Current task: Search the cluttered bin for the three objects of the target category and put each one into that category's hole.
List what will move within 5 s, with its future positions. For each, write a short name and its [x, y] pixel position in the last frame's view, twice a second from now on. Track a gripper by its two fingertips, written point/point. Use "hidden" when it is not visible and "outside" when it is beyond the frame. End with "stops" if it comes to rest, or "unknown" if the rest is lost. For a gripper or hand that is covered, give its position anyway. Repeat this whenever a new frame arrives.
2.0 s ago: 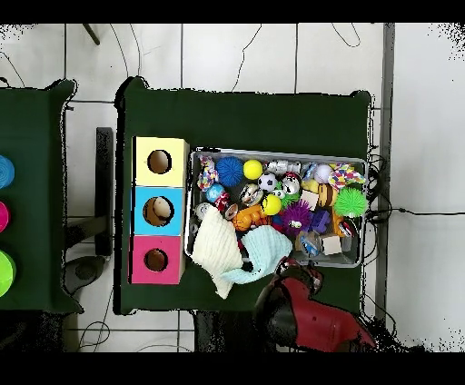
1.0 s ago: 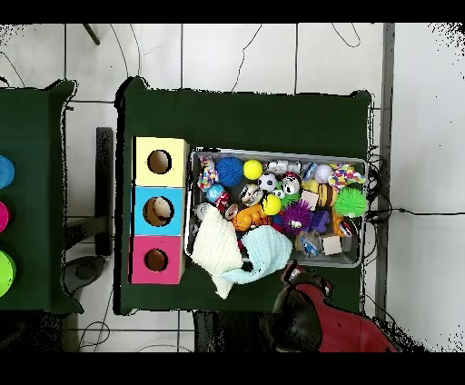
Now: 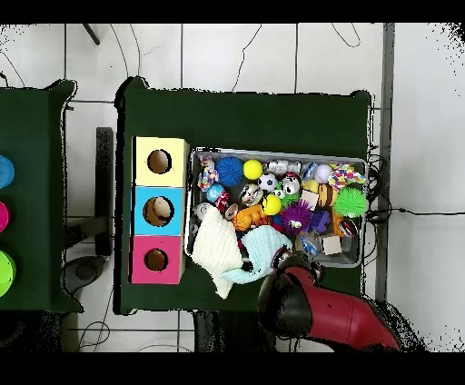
gripper: [294, 248]/[309, 255] [291, 219]/[306, 225] [298, 189]/[313, 195] [306, 168]/[322, 174] [308, 162]/[323, 167] [308, 156]/[323, 161] [308, 149]/[323, 156] [311, 146]/[325, 153] [302, 142]/[317, 148] [294, 140]/[308, 146] [285, 139]/[300, 145]

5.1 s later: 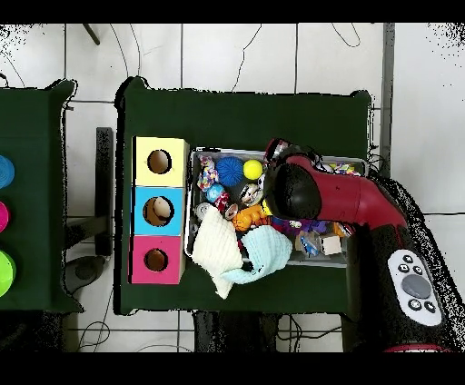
gripper: [285, 140]/[300, 145] [286, 141]/[301, 147] [287, 149]/[302, 154] [281, 162]/[296, 168] [279, 170]/[293, 175] [277, 173]/[290, 178] [280, 176]/[294, 181] [290, 178]/[305, 182] [298, 181]/[312, 186] stops

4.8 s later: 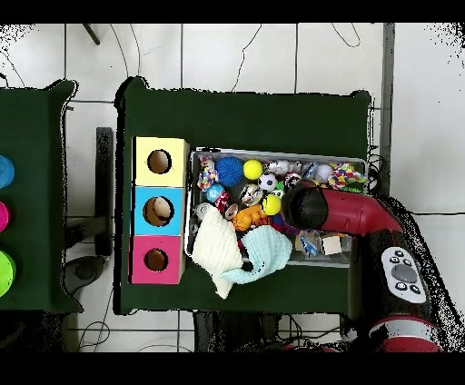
gripper: [301, 184]/[314, 189] [300, 182]/[314, 188] [306, 185]/[306, 185] [306, 185]/[306, 185] [308, 185]/[308, 185] [312, 201]/[312, 201] [316, 196]/[316, 196] [316, 171]/[316, 171] [303, 168]/[303, 168] [286, 167]/[286, 167] [278, 165]/[278, 165]

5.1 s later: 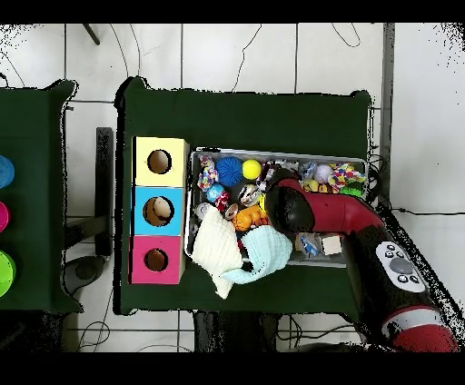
yellow smiley ball: [269, 203] [268, 208] [268, 220] [272, 222] [274, 219] stops
gripper: [278, 167]/[278, 167] [276, 190]/[276, 190] [275, 214]/[275, 214] [276, 207]/[276, 207] [278, 186]/[278, 186] [296, 166]/[296, 166] [303, 162]/[303, 162] [305, 156]/[305, 156] [290, 153]/[305, 155] [281, 152]/[296, 155] [284, 158]/[299, 163]

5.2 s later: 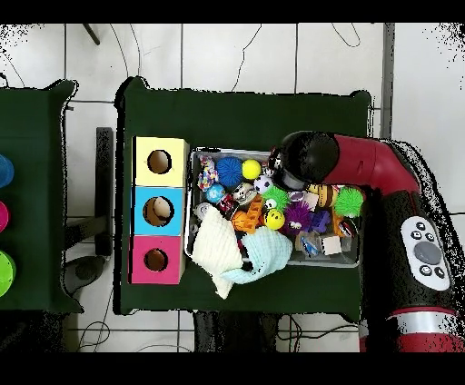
gripper: [282, 166]/[297, 172] [269, 192]/[283, 197] [266, 198]/[281, 201] [272, 201]/[287, 203] [273, 204]/[288, 206] [272, 211]/[286, 213] [268, 217]/[282, 219] [271, 218]/[285, 218] [269, 216]/[283, 217] [267, 212]/[279, 212] [273, 209]/[273, 209]

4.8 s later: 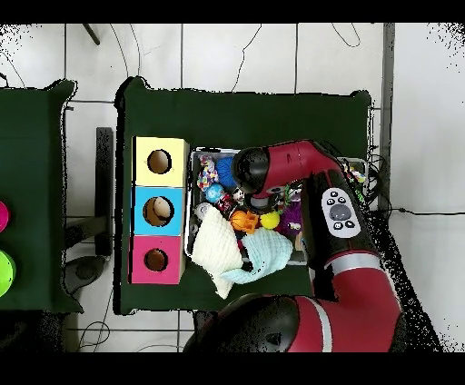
gripper: [273, 210]/[273, 210] [273, 208]/[273, 208] [272, 207]/[272, 207] [265, 207]/[278, 207] [265, 207]/[279, 208] [269, 217]/[282, 217] [272, 230]/[285, 230] [277, 226]/[277, 226] [275, 215]/[275, 215] stops

